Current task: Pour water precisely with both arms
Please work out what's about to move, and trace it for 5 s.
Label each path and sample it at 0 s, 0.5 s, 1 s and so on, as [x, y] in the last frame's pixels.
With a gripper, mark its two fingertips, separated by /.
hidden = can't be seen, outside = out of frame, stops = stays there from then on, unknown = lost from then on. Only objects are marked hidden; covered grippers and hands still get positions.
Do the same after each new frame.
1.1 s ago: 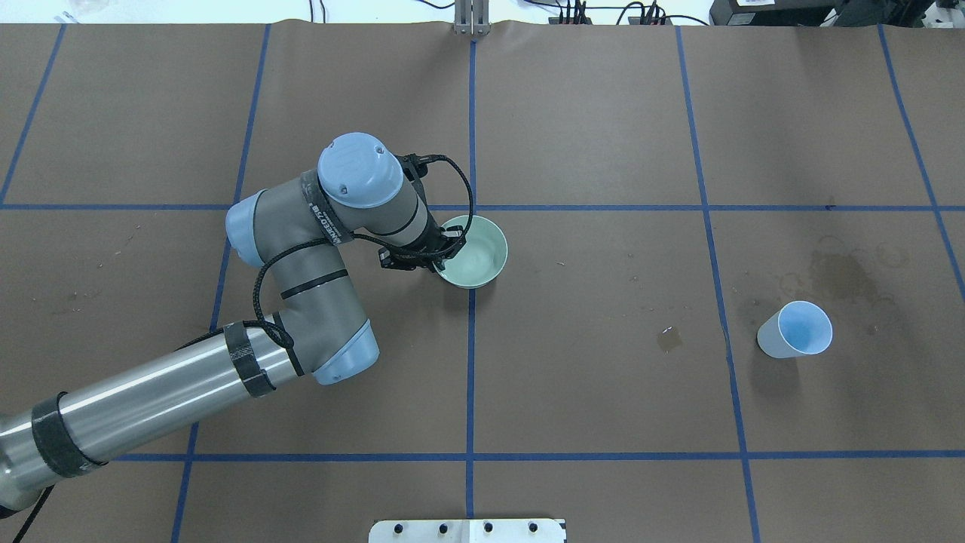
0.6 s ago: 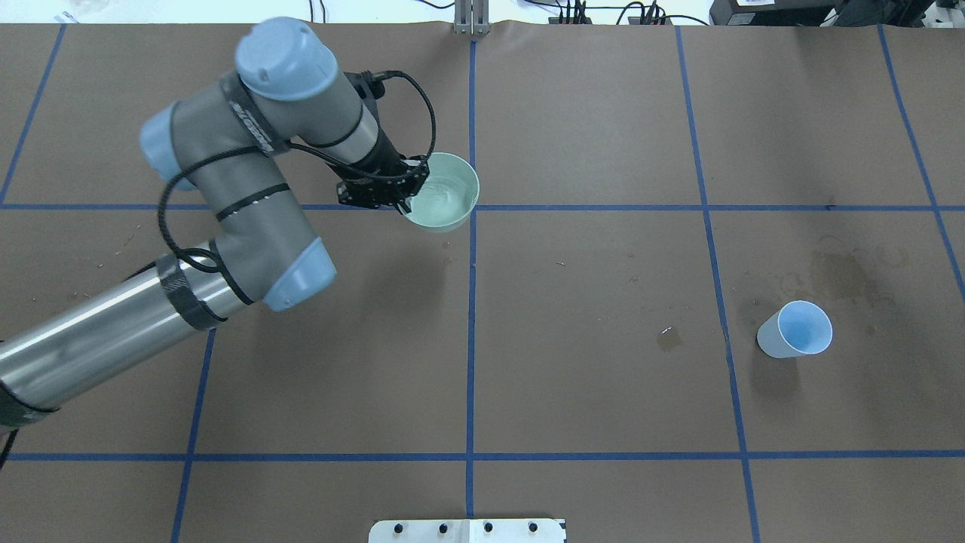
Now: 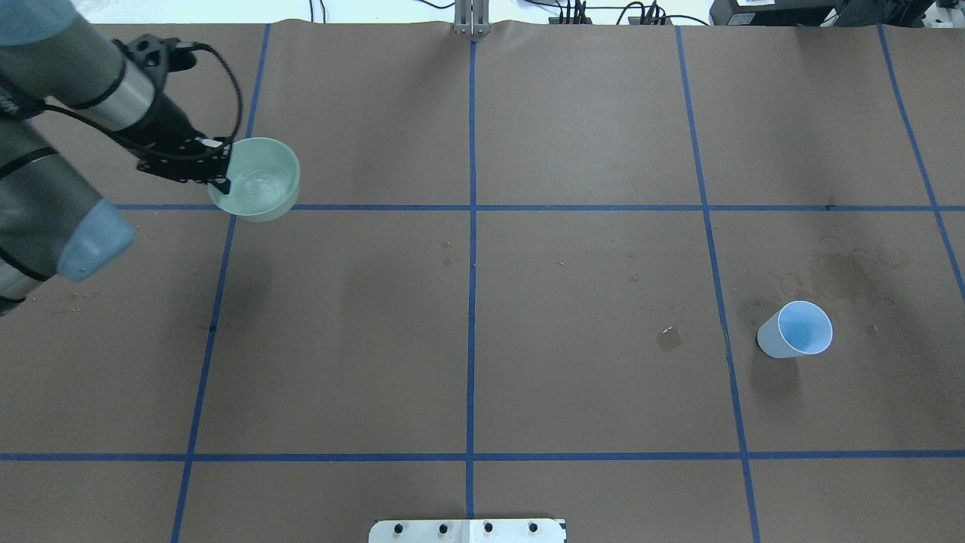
pale green bowl: [255, 180] [134, 233] [95, 267] [91, 277] stops
robot's left gripper: [222, 190]/[224, 190] [103, 240]/[104, 240] [67, 271]/[69, 271] [60, 279]/[62, 279] [34, 271]/[72, 272] [10, 224]/[63, 224] outside outside outside outside outside

